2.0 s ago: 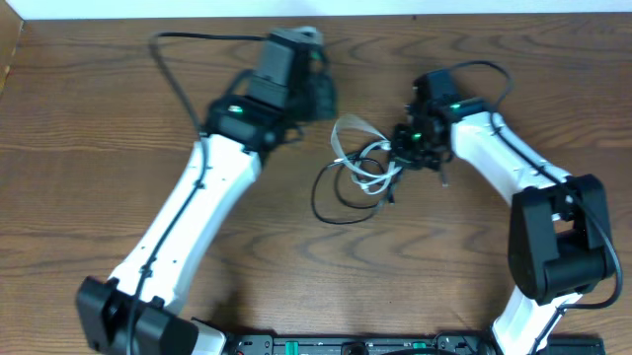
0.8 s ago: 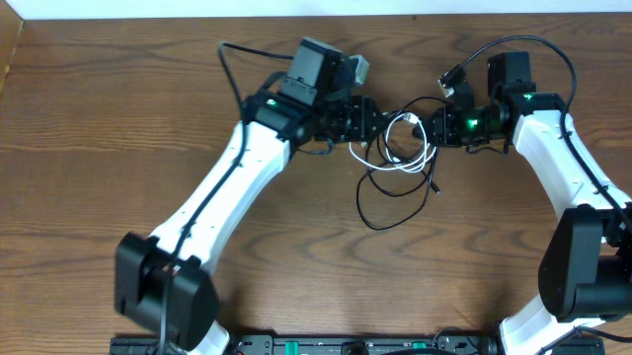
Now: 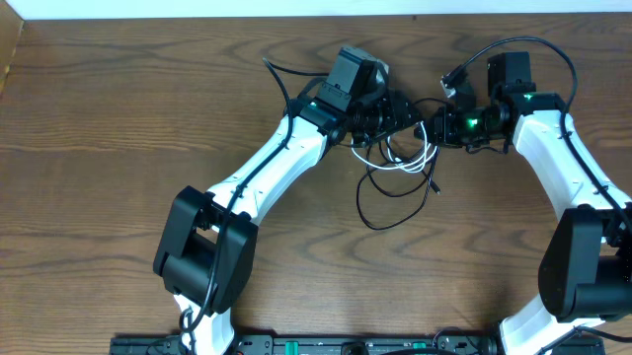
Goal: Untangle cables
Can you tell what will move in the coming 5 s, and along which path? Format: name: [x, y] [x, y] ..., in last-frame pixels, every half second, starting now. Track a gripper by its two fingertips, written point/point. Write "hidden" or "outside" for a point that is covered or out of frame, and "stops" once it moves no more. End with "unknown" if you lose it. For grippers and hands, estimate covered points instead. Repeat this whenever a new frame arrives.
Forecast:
white cable: [403, 149] [403, 150] [403, 153] [393, 157] [383, 161] [373, 163] [362, 165] stops
long thin black cable: [397, 177] [397, 177] [397, 177] [400, 181] [400, 183] [386, 182] [371, 182] stops
short thick black cable: [405, 144] [405, 144] [405, 146] [408, 151] [407, 156] [393, 156] [379, 157] stops
robot's left gripper: [403, 125]/[424, 116] [405, 126]/[425, 115] [417, 125]/[425, 121] [381, 115]/[382, 114] [312, 141]/[314, 141] [283, 131]/[285, 131] [274, 140]/[291, 139] [342, 133]/[361, 139] [390, 163]/[405, 173] [392, 170]/[407, 180] [388, 172]/[396, 178]
robot's right gripper: [417, 133]/[417, 133] [417, 134]/[417, 134] [418, 135]/[418, 135] [425, 151]/[425, 151] [425, 145]/[425, 145] [416, 140]/[424, 141] [413, 143]/[426, 147] [449, 137]/[465, 145] [459, 140]/[475, 149] stops

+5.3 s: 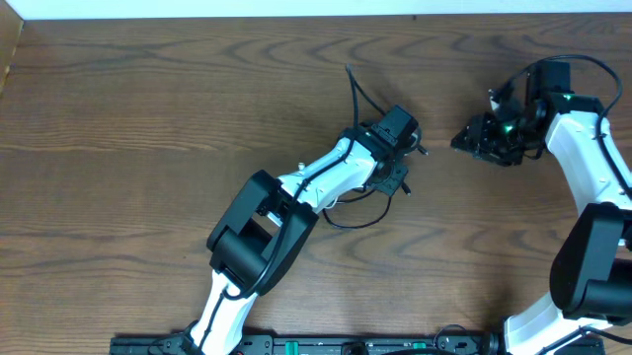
white cable: [363, 165] [370, 172] [365, 167] [362, 162] [362, 145] [388, 155] [375, 163] stops
long thin black cable: [367, 180] [377, 186] [379, 181] [381, 178] [390, 180] [407, 178] [397, 177] stops
short thick black cable: [380, 161] [387, 157] [376, 151] [370, 150] [382, 143] [411, 145] [392, 148] stops
robot's left gripper: [386, 180]/[388, 181] [406, 123]/[408, 124] [377, 93]/[379, 94] [376, 104]/[378, 104] [332, 87]/[334, 87] [178, 82]/[180, 82] [264, 93]/[266, 93] [347, 128]/[350, 129] [388, 132]/[412, 138] [399, 142]/[419, 146] [399, 134]/[400, 134]
robot's right gripper: [452, 143]/[470, 152] [427, 130]/[440, 135] [404, 135]/[420, 139] [375, 135]/[392, 135] [392, 149]/[392, 149] [428, 147]/[428, 147] [398, 138]/[410, 139] [431, 135]/[449, 141] [460, 135]/[479, 144] [460, 136]/[480, 144] [459, 136]/[474, 141]

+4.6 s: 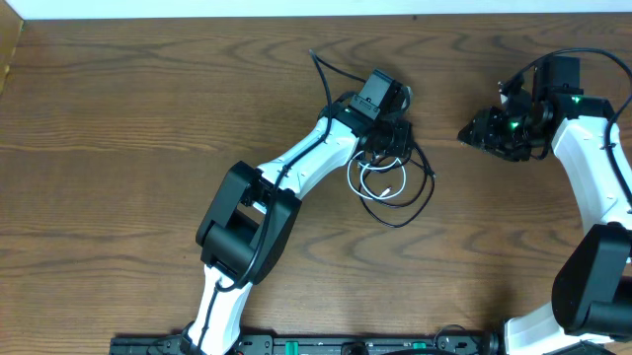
white cable: [374, 170] [374, 166] [385, 168] [378, 173] [371, 177] [371, 177] [364, 168] [358, 159] [352, 140] [314, 134] [230, 124]
long thin black cable: [396, 177] [395, 176] [397, 179] [394, 182] [391, 184] [392, 183] [388, 181] [387, 180] [391, 173] [447, 164] [486, 168]
short thick black cable: [392, 152] [390, 149] [398, 144] [385, 153] [372, 161] [372, 161] [371, 160] [368, 158] [374, 143] [441, 133] [488, 144]
robot's left gripper: [404, 143]/[415, 144] [395, 122]/[397, 122] [400, 109]/[402, 110] [384, 116]/[385, 116] [382, 120]/[383, 121] [381, 121]/[383, 121] [354, 107]/[355, 107] [359, 93]/[360, 93] [330, 79]/[331, 79] [224, 63]/[226, 63] [170, 55]/[172, 54]
robot's right gripper: [460, 136]/[480, 144] [453, 134]/[466, 138] [411, 127]/[420, 126] [404, 135]/[414, 133] [380, 142]/[390, 138] [392, 142]/[392, 142] [401, 128]/[412, 126] [376, 147]/[393, 139] [384, 144]/[384, 144] [466, 118]/[466, 118] [485, 122]/[485, 122]

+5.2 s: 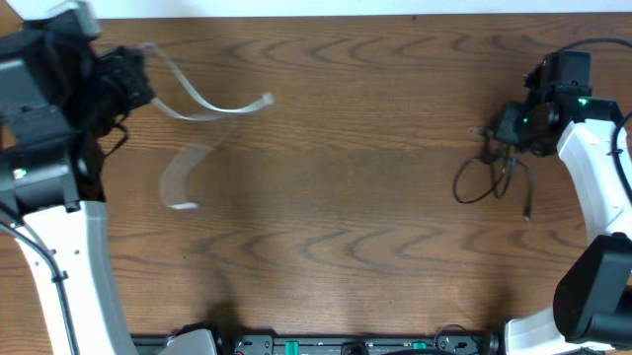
white cable: [193, 118] [160, 137] [256, 110] [256, 130] [311, 131] [268, 140] [294, 142] [299, 156] [390, 89] [528, 49] [601, 56]
long thin black cable: [493, 172] [442, 151] [403, 160] stops
short thick black cable: [496, 152] [445, 122] [398, 136] stops
robot's left gripper: [137, 56]/[139, 55] [150, 59]/[152, 58] [210, 49]/[212, 49] [276, 64]/[277, 64] [289, 72]/[291, 72] [280, 66]/[281, 65] [278, 65]/[279, 63] [246, 78]/[260, 48] [210, 91]/[237, 57] [234, 101]/[269, 78] [281, 109]/[317, 93]
robot's right gripper: [507, 131]/[507, 131] [450, 110]/[450, 110] [397, 106]/[435, 108] [382, 104]/[411, 87] [347, 126]/[367, 94] [319, 144]/[333, 105] [279, 149]/[288, 112] [299, 107]/[299, 107] outside outside outside

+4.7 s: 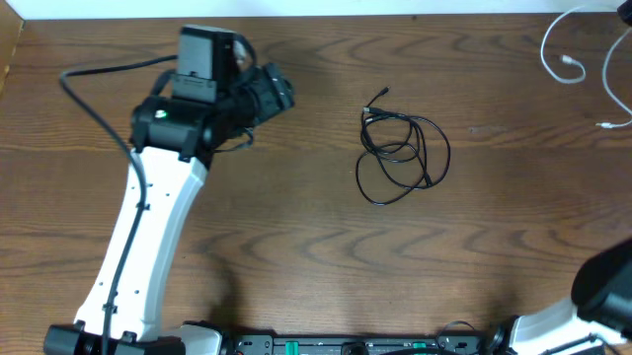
white cable: [597, 54] [604, 58] [614, 60] [611, 80] [606, 93] stops
long thin black cable: [401, 161] [401, 161] [401, 161] [401, 161] [401, 161] [401, 161] [401, 161] [399, 159] [397, 160] [399, 170] [375, 146]
short thick black cable: [395, 137] [395, 137] [395, 137] [395, 137] [395, 137] [395, 137] [395, 137] [393, 135] [391, 135] [391, 141] [376, 117]
robot's left gripper: [258, 105]/[294, 86] [285, 110]/[322, 95] [287, 102]/[324, 87] [287, 102]/[324, 87] [307, 110]/[344, 104] [366, 142]/[394, 147] [384, 154]/[401, 172] [382, 148]/[395, 165] [384, 151]/[385, 152] [386, 89]/[388, 90] [382, 68]/[384, 68]
robot's right gripper: outside outside outside outside [580, 34]/[607, 61] [525, 56]/[553, 81] [516, 66]/[548, 89] [516, 68]/[549, 91] [515, 74]/[546, 96] [479, 69]/[503, 83] [446, 82]/[465, 85]

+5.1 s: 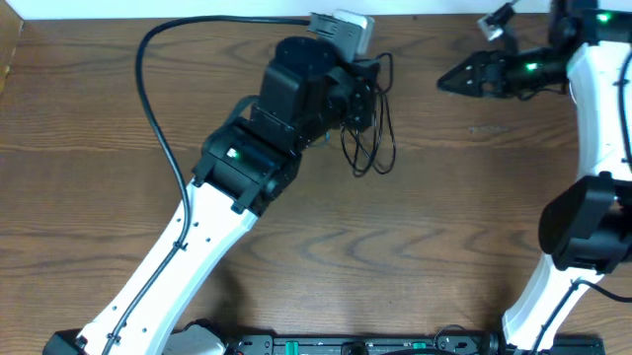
long thin black cable: [369, 139] [367, 145] [366, 129] [344, 148] [341, 150] [339, 152] [339, 153] [339, 153] [339, 153] [338, 157] [340, 160]
short thick black cable: [372, 110] [365, 112] [354, 93] [287, 141] [295, 115] [283, 89] [269, 86] [256, 79] [248, 82] [259, 86] [280, 69]
robot's left gripper: [374, 63]/[376, 64] [362, 57]/[364, 57] [320, 39]/[322, 39] [242, 37]/[244, 37] outside outside outside outside outside outside [239, 2]/[242, 1]
robot's right gripper: [434, 86]/[455, 87] [371, 116]/[397, 115] [390, 136]/[424, 145] [441, 151]/[474, 161] [377, 129]/[401, 127] [348, 127]/[372, 117] [306, 118]/[326, 93] [259, 94]/[267, 52] [238, 108]/[237, 73] [242, 78]/[242, 78] [312, 103]/[312, 103]

